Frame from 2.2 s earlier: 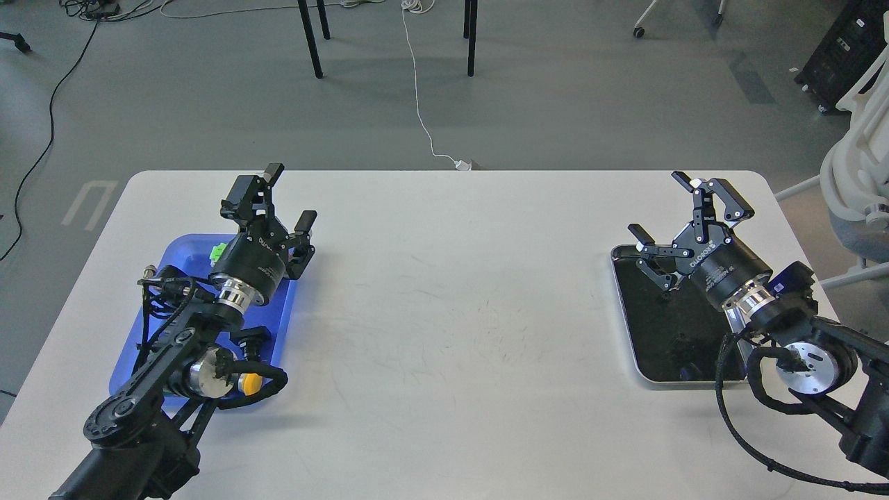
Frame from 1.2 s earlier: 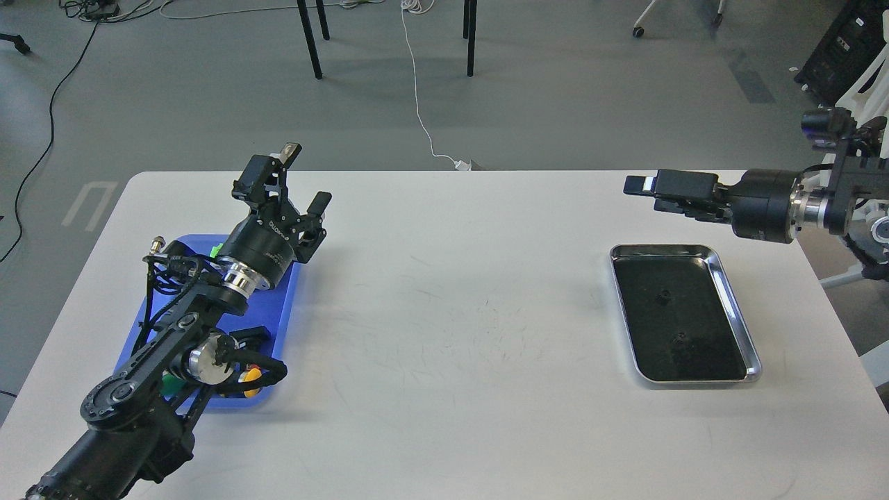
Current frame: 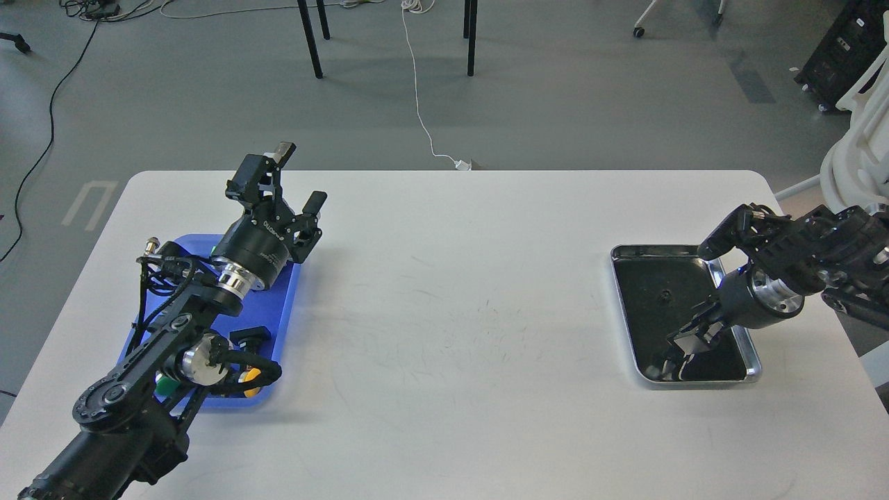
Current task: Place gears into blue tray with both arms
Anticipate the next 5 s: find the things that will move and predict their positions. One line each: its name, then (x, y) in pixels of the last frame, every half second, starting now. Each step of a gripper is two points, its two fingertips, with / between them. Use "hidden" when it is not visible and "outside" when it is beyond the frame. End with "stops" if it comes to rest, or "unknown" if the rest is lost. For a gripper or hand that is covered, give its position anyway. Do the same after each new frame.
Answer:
small black gear: (682, 337) (682, 337) (682, 337) (679, 337) (609, 325) (522, 321) (462, 332) stops
robot's right gripper: (674, 341)/(695, 317) (678, 347)/(695, 328) (673, 344)/(684, 331) (675, 341)/(679, 336) (614, 259)/(619, 254) (493, 288)/(497, 282) (458, 335)/(462, 329) (455, 340)/(460, 331) (458, 341)/(465, 328) (456, 343)/(483, 307) (523, 205)/(553, 221)

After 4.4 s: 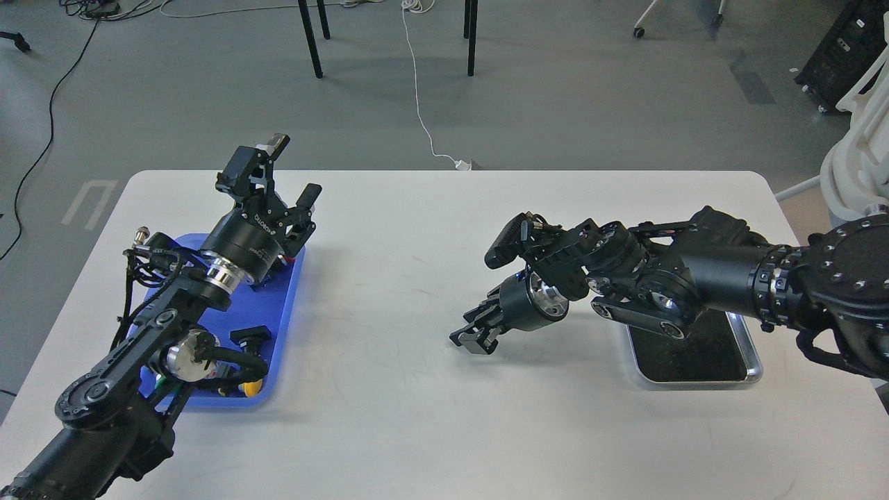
small black gear: (463, 336) (463, 336) (463, 336) (463, 336) (463, 336) (463, 336) (463, 336) (412, 297) (320, 243) (209, 291) (187, 310)
robot's left gripper: (282, 139)/(315, 184) (281, 134)/(313, 180) (383, 173)/(376, 200) (475, 338)/(453, 290) (469, 351)/(453, 314) (474, 353)/(460, 321) (472, 341)/(469, 334) (466, 329)/(464, 324) (310, 236)/(306, 230) (212, 293)/(205, 289) (198, 307)/(181, 297)
robot's right gripper: (455, 348)/(478, 313) (515, 224)/(550, 230) (642, 160)/(608, 210) (705, 191)/(665, 237) (720, 192)/(679, 238) (715, 196)/(675, 242) (716, 201)/(676, 247) (715, 201)/(676, 247) (709, 203)/(670, 249) stops

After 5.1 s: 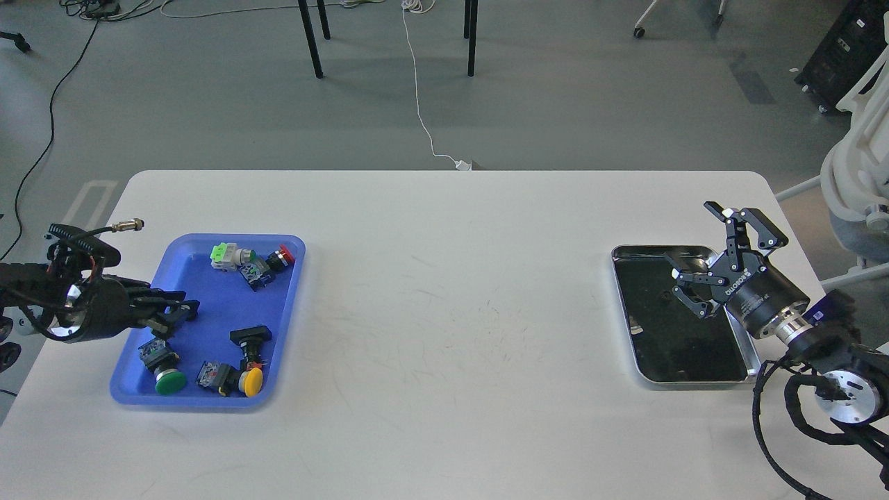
small black gear: (664, 296) (664, 296) (664, 296) (664, 296) (664, 296) (664, 296) (663, 295) (656, 288) (650, 281) (584, 266) (490, 291)
robot's left gripper: (203, 313)/(170, 294) (238, 228)/(196, 213) (311, 110)/(321, 154) (283, 132)/(311, 180) (282, 132)/(311, 180) (285, 130)/(314, 179) stops
robot's right gripper: (707, 204)/(669, 250) (709, 199)/(670, 245) (671, 181)/(656, 229) (665, 234)/(706, 227) (658, 287)/(693, 261) (657, 302)/(684, 281) (653, 307)/(674, 290) (655, 303)/(661, 298) (644, 300)/(650, 296) (607, 251)/(613, 246) (467, 292)/(473, 287)

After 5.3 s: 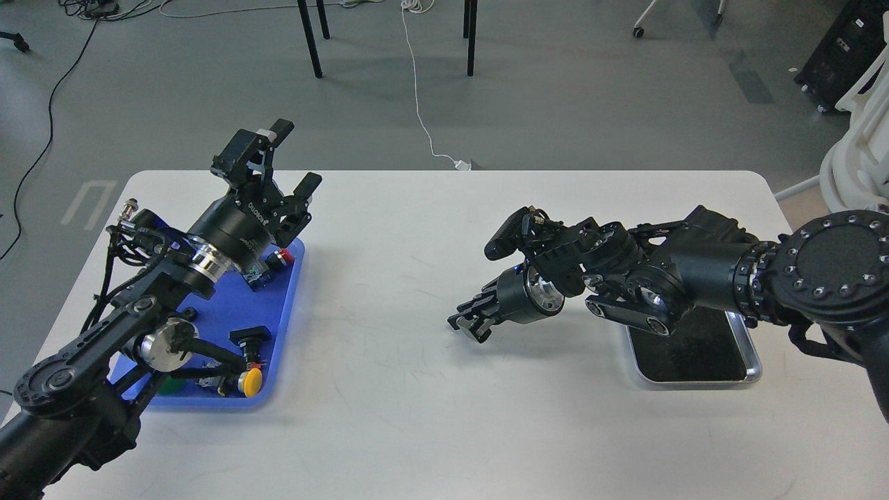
small black gear: (457, 321) (453, 324) (453, 324) (453, 324) (453, 324) (453, 324) (453, 324) (440, 319) (330, 275) (218, 275) (225, 295)
robot's left gripper: (285, 125)/(314, 174) (286, 126)/(315, 175) (285, 128)/(315, 176) (297, 130)/(321, 174) (444, 306)/(416, 269) (450, 327)/(434, 288) (461, 339)/(452, 313) (456, 326)/(454, 321) (383, 268)/(379, 262) (221, 277)/(215, 272) (232, 302)/(223, 295)
robot's right gripper: (456, 323)/(461, 317) (446, 333)/(466, 309) (442, 258)/(478, 246) (587, 167)/(572, 215) (689, 222)/(649, 266) stops

